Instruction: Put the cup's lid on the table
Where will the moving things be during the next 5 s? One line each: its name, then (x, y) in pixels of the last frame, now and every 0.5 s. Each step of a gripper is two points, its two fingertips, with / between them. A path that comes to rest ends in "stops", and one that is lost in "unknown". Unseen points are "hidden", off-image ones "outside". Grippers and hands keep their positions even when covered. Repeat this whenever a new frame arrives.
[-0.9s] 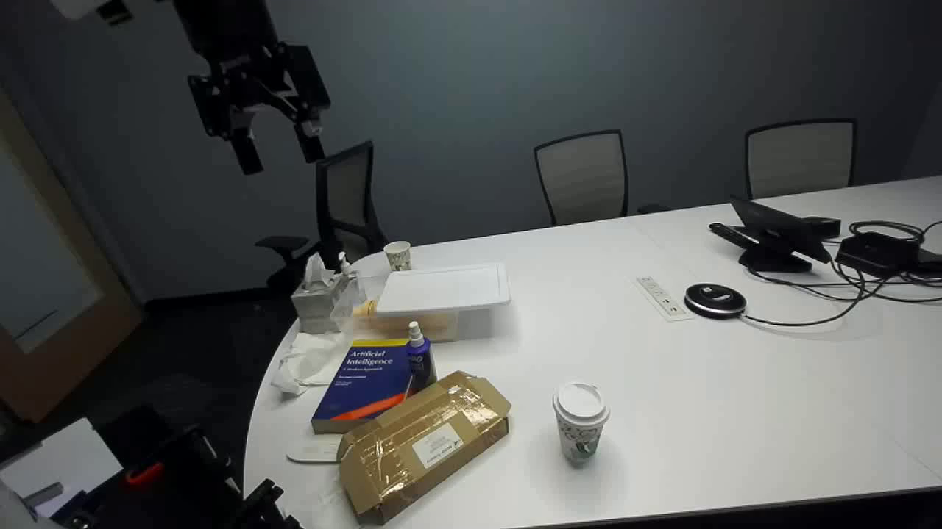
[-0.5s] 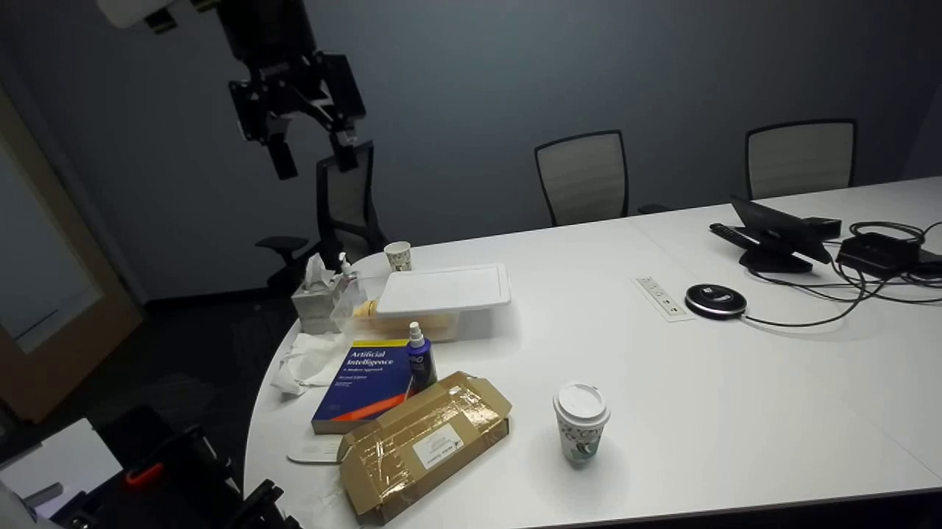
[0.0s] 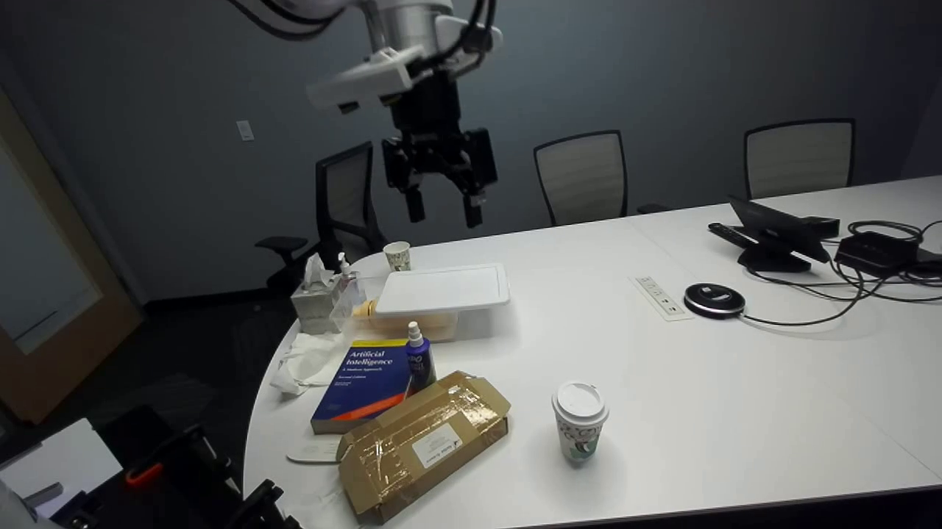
white plastic cup lid: (580, 401) (580, 401) (580, 401) (580, 401) (579, 400) (578, 400) (584, 399) (587, 398) (591, 391) (583, 359) (531, 304)
gripper: (473, 222)/(420, 219) (538, 304)/(497, 288) (563, 363)/(529, 339) (569, 384)/(537, 358) (583, 397)/(551, 369) (592, 396)/(562, 370) (583, 385)/(572, 376) (576, 384)/(573, 381) (582, 377)/(579, 375) (584, 349)/(581, 347) (521, 285)/(519, 283)

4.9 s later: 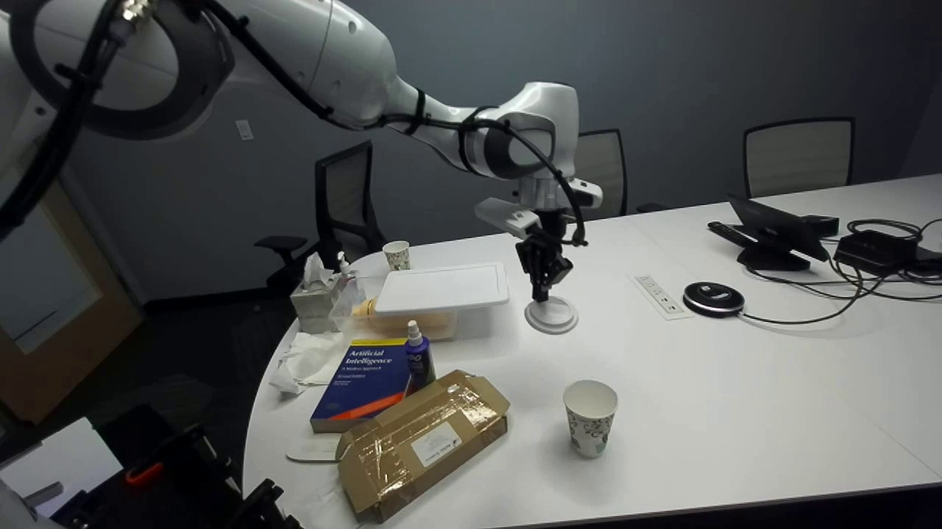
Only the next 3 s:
white plastic cup lid: (552, 314) (478, 279) (456, 319) (453, 352) (453, 357) (453, 363) (453, 367)
gripper: (544, 302)/(541, 301) (468, 265)/(466, 264) (447, 311)/(445, 309) (446, 339)/(444, 338) (447, 338)/(444, 336) (447, 342)/(440, 337) (475, 327)/(452, 312)

